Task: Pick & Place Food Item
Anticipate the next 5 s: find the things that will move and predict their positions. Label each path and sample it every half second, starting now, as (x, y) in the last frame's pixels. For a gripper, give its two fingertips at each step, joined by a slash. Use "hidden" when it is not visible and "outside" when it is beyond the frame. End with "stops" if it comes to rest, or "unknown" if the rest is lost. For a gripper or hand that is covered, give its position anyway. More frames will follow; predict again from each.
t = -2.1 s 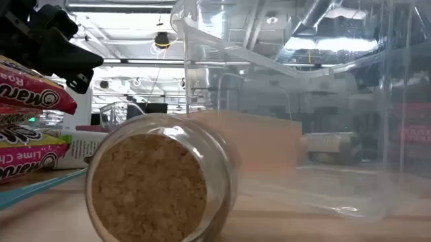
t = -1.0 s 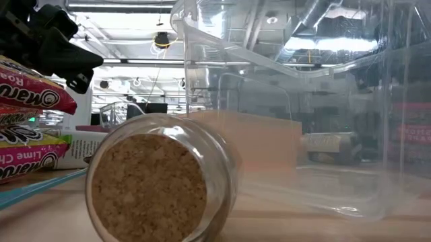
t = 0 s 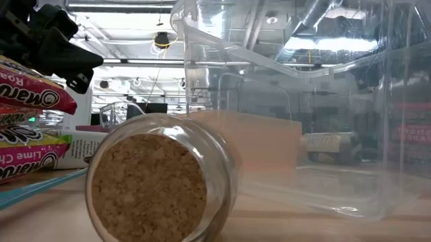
robot's left gripper: (101, 62)/(101, 62) (104, 34)/(104, 34) (108, 26)/(108, 26) (113, 17)/(113, 17) outside outside outside outside outside outside outside
robot's right gripper: (354, 67)/(346, 73) (354, 67)/(346, 73) (351, 62)/(344, 68) (345, 4)/(339, 15) outside/(341, 4) outside outside outside (329, 8)/(333, 13) (325, 24)/(334, 33) (332, 79)/(340, 81)

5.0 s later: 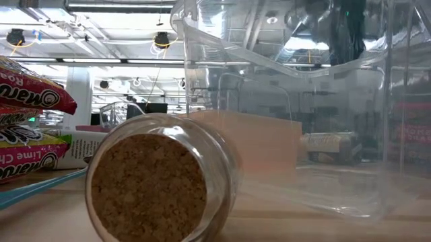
small glass spice bottle: hidden hidden hidden hidden hidden hidden hidden (329, 125) (298, 79) (256, 39) (238, 48)
robot's right gripper: (332, 79)/(340, 81) (344, 118)/(355, 118) (351, 140)/(364, 139) (357, 153)/(372, 151) (352, 152)/(368, 151) (369, 167)/(387, 166) (366, 167)/(373, 167) (355, 148)/(356, 148) (298, 76)/(298, 76) (268, 46)/(268, 46) (235, 65)/(235, 65)

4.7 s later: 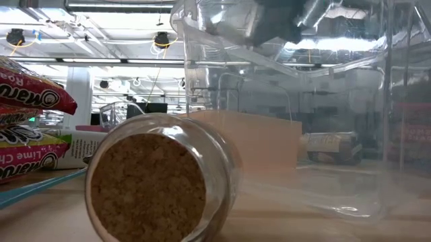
small glass spice bottle: (242, 32) (236, 59) (234, 87) hidden hidden hidden hidden hidden hidden hidden hidden
robot's right gripper: (247, 48)/(247, 48) (246, 81)/(246, 81) (255, 90)/(256, 91) (258, 74)/(260, 77) (260, 46)/(263, 51) (275, 17)/(278, 22) (285, 15)/(288, 19) stops

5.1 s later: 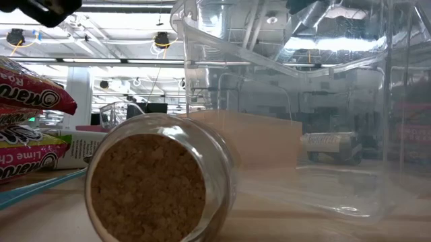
dark red roast beef ramen packet: (32, 87) (27, 91) (22, 94) hidden hidden hidden hidden hidden (333, 22) (330, 49) (324, 96)
robot's left gripper: outside outside outside outside outside outside outside outside outside (333, 9)/(333, 9) (335, 6)/(336, 5)
robot's right gripper: (285, 12)/(288, 17) (285, 12)/(288, 17) (285, 12)/(288, 17) (283, 11)/(286, 16) (288, 6)/(291, 11) outside/(304, 2) outside outside outside stops

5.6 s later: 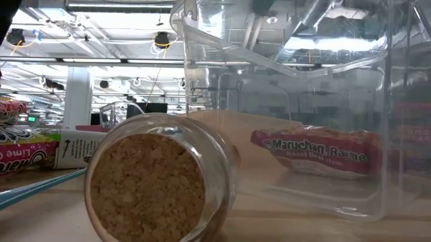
orange ramen packet: (10, 110) (10, 110) (10, 110) (10, 110) (10, 110) (10, 110) (10, 111) (12, 104) (21, 63) (28, 31) hidden

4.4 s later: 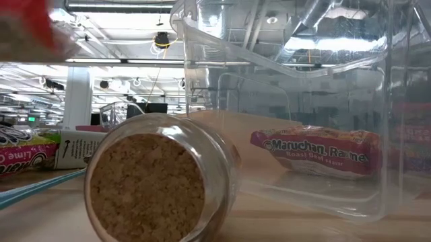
dark red roast beef ramen packet: (318, 152) (318, 152) (318, 152) (318, 152) (318, 152) (318, 152) (318, 151) (322, 149) (328, 146) (331, 145) (331, 145)
orange ramen packet: (28, 31) hidden hidden hidden hidden hidden (290, 3) (292, 54) (295, 118) (296, 156) (296, 156)

